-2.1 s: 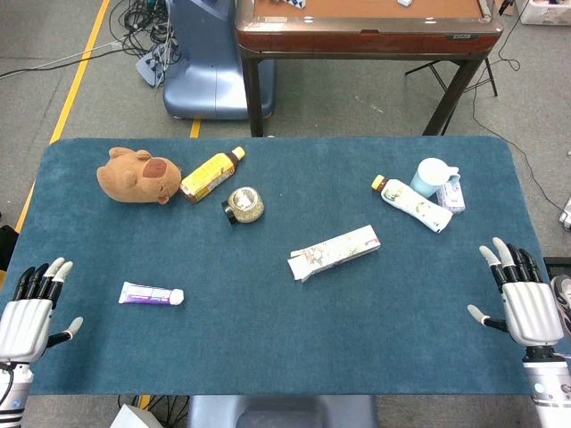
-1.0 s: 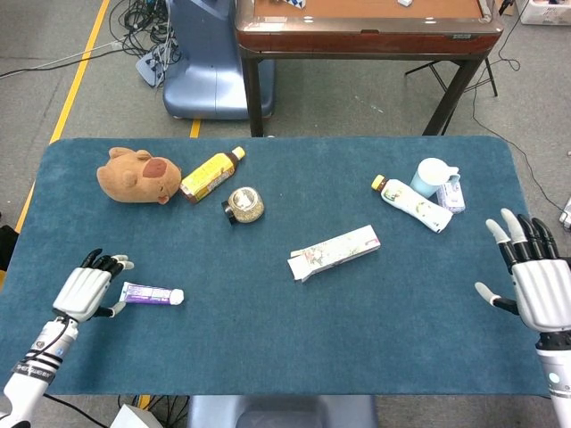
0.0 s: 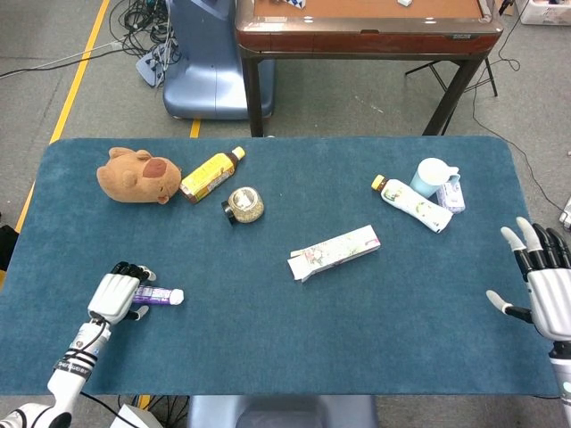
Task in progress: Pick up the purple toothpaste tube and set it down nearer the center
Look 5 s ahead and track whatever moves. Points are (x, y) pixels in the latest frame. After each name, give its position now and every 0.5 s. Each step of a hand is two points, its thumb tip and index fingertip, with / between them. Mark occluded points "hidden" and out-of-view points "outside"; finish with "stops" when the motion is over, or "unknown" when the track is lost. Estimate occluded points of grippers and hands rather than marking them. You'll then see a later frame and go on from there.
purple toothpaste tube: (151, 294) (151, 292) (152, 291) (156, 290) (163, 287) (184, 281) (222, 281) (232, 275) (235, 275) (233, 271) (231, 268)
left robot hand: (146, 307)/(153, 278) (148, 303)/(155, 277) (150, 301)/(155, 279) (151, 299)/(154, 282) (157, 295)/(156, 282) (180, 289)/(178, 275) (218, 289)/(215, 276) (229, 283)/(226, 269) (232, 282)/(227, 268) (228, 279)/(224, 266) (224, 277)/(221, 263)
right robot hand: (488, 292)/(502, 229) (489, 294)/(505, 231) (491, 296)/(507, 233) (489, 297)/(505, 233) (476, 296)/(486, 233) (416, 295)/(405, 238) (339, 296)/(314, 258) (296, 297)/(269, 266) (278, 295)/(251, 265) (285, 289)/(259, 258) (286, 288)/(263, 255)

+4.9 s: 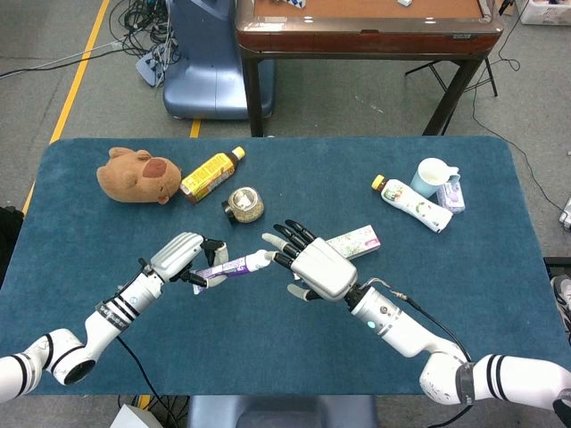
purple toothpaste tube: (232, 268) (228, 268) (231, 268) (232, 268) (235, 267) (238, 267) (239, 267) (233, 272) (220, 277) (213, 276) (213, 276)
left robot hand: (225, 277)/(221, 263) (223, 277)/(218, 264) (226, 278)/(221, 264) (229, 277)/(223, 264) (233, 276)/(228, 262) (235, 276)/(231, 262) (236, 276)/(231, 263) (228, 281)/(223, 267) (216, 284)/(213, 272) (204, 273)/(218, 254) (149, 266)/(159, 235)
right robot hand: (288, 286)/(265, 255) (278, 294)/(257, 256) (252, 308)/(229, 242) (235, 305)/(213, 234) (224, 302)/(203, 231) (221, 303)/(199, 231) (223, 306)/(200, 232) (243, 309)/(216, 231) (290, 284)/(274, 211) (342, 263)/(336, 194) (410, 261)/(410, 199)

